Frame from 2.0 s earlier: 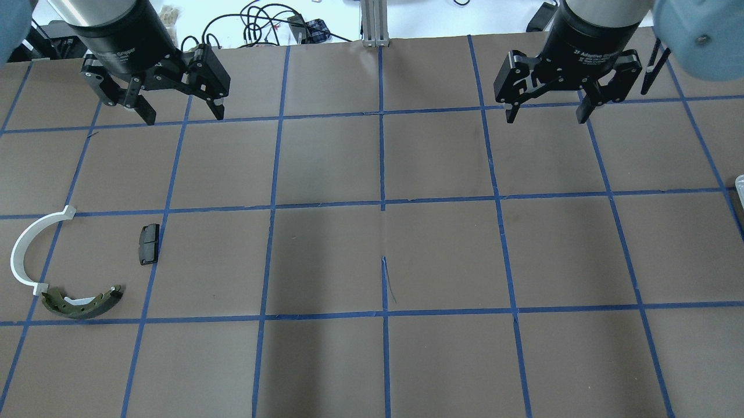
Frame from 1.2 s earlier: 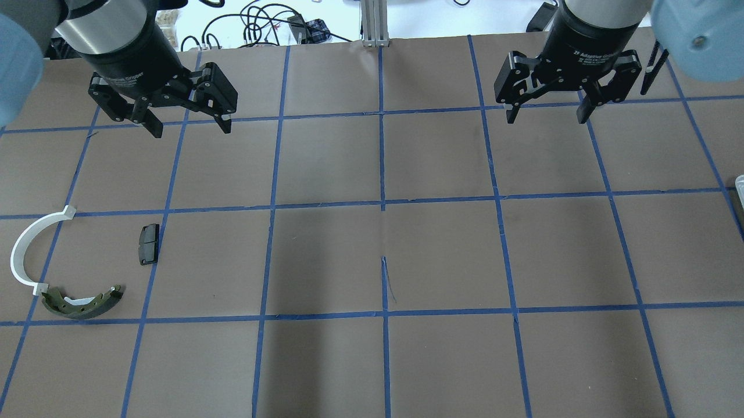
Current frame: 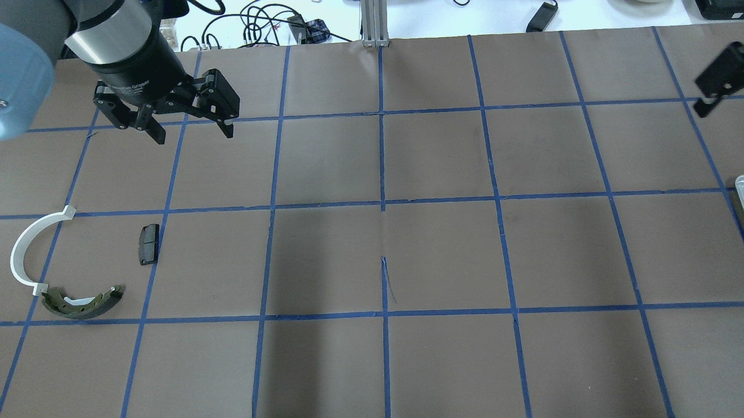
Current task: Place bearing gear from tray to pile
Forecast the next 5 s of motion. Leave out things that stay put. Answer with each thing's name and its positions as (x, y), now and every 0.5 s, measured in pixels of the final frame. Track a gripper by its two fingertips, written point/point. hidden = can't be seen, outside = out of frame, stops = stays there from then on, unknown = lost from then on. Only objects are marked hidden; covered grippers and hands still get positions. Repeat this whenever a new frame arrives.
robot's right gripper: (700, 112)/outside outside outside outside outside outside outside outside outside outside outside

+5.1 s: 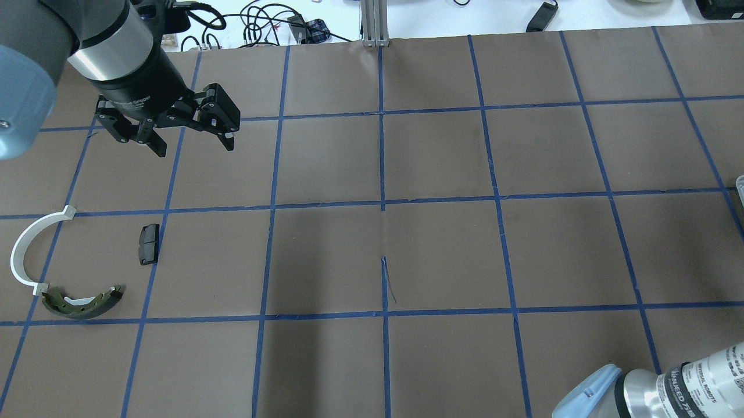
small black bearing gear: hidden hidden hidden (589, 152) (492, 164) (401, 175) (390, 178) stops
robot's left gripper: (169, 152)/(230, 146) (168, 152)/(230, 146) (167, 150)/(228, 144) (164, 147)/(225, 141) (162, 147)/(224, 141) (163, 150)/(225, 143) (165, 150)/(226, 143) (168, 147)/(229, 140) (217, 135)/(274, 125) (292, 138)/(340, 123) (345, 152)/(385, 136)
robot's right gripper: outside outside (732, 168)/(740, 172) (587, 153)/(594, 157) (459, 161)/(463, 166) (396, 175)/(399, 180) (384, 182)/(394, 196) (412, 152)/(443, 178) (547, 124)/(594, 140) (708, 145)/outside outside

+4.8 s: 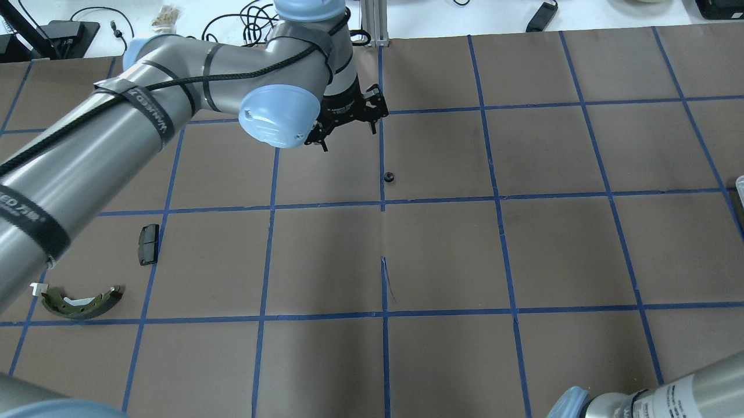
small black bearing gear: (389, 178) (389, 178) (389, 178) (389, 178) (392, 176) (354, 157) (262, 147) (180, 165) (127, 195) (118, 223) (121, 231)
small black bearing gear: hidden hidden hidden hidden hidden hidden hidden hidden (665, 207) (548, 210) (445, 211)
robot's left gripper: (326, 147)/(370, 131) (360, 160)/(397, 142) (372, 175)/(407, 160) (378, 180)/(410, 166) (390, 177)/(400, 174) (357, 161)/(367, 158) (252, 147)/(264, 147) (160, 164)/(171, 165) (114, 195)/(124, 197) (114, 225)/(124, 226) (101, 213)/(129, 215)
robot's right gripper: outside outside outside outside outside outside outside outside (662, 205)/(675, 211) (541, 205)/(551, 214) (432, 203)/(437, 213)

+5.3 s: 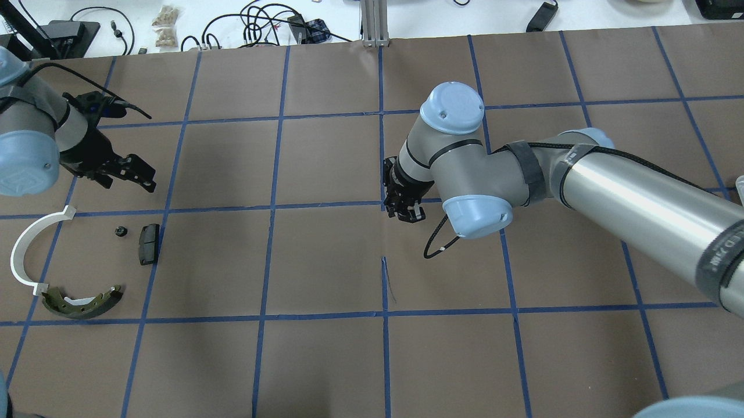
small black bearing gear: (396, 214) (392, 220) (395, 230) (395, 230) (395, 230) (395, 230) (380, 225) (346, 220) (242, 217) (126, 224) (98, 223)
robot's left gripper: (113, 187)/(153, 190) (185, 178)/(228, 175) (259, 185)/(302, 176) (333, 207)/(375, 192) (369, 228)/(408, 212) (373, 238)/(409, 226) (388, 231)/(398, 227) (350, 219)/(356, 217) (240, 216)/(246, 216) (130, 224)/(136, 224) (96, 222)/(101, 223)
robot's right gripper: (391, 204)/(395, 214) (392, 195)/(402, 215) (400, 151)/(429, 181) (458, 107)/(507, 122) (471, 85)/(531, 88) (472, 111)/(531, 111) (477, 118)/(536, 116) (479, 104)/(538, 101) stops

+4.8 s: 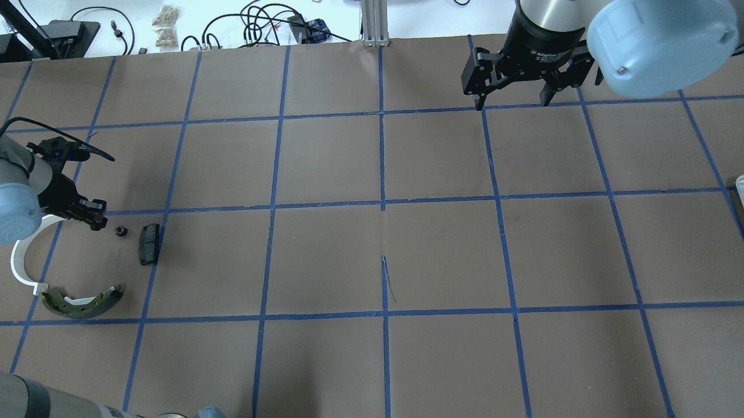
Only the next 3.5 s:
robot's left gripper: (100, 224)/(106, 224) (99, 222)/(104, 222) (94, 221)/(112, 222) (93, 207)/(123, 210) (116, 183)/(155, 184) (161, 155)/(218, 151) (179, 162)/(242, 160) (174, 151)/(237, 153)

